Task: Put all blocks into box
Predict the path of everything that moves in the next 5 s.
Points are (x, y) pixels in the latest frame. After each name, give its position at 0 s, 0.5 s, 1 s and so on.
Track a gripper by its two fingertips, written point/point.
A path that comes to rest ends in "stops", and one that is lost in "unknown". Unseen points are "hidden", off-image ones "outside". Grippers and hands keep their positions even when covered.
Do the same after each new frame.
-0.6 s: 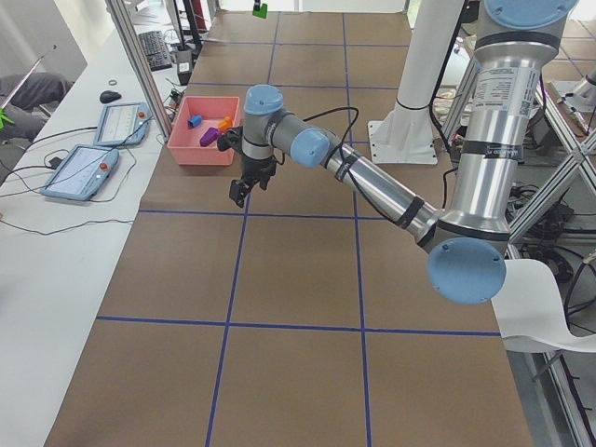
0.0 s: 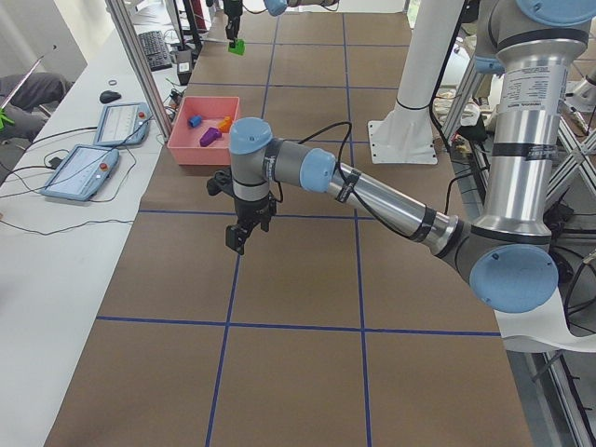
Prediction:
green block: (237, 47) (227, 71) (218, 95) (213, 108) (211, 116) stops
robot's left gripper: (241, 250)/(264, 230) (243, 271)/(264, 247) (243, 272)/(264, 248) (243, 274)/(264, 250) (249, 293)/(268, 266) (269, 315)/(284, 283) (285, 319)/(298, 286) (285, 318)/(298, 286) (285, 319)/(298, 286) (289, 324)/(301, 291) (291, 328)/(302, 295)
robot's right gripper: (234, 48)/(236, 44) (214, 79)/(217, 75) (210, 100)/(213, 96) (210, 103)/(217, 93) (220, 80)/(225, 67) (236, 45)/(236, 34) (256, 11)/(255, 3) (275, 4)/outside outside outside outside

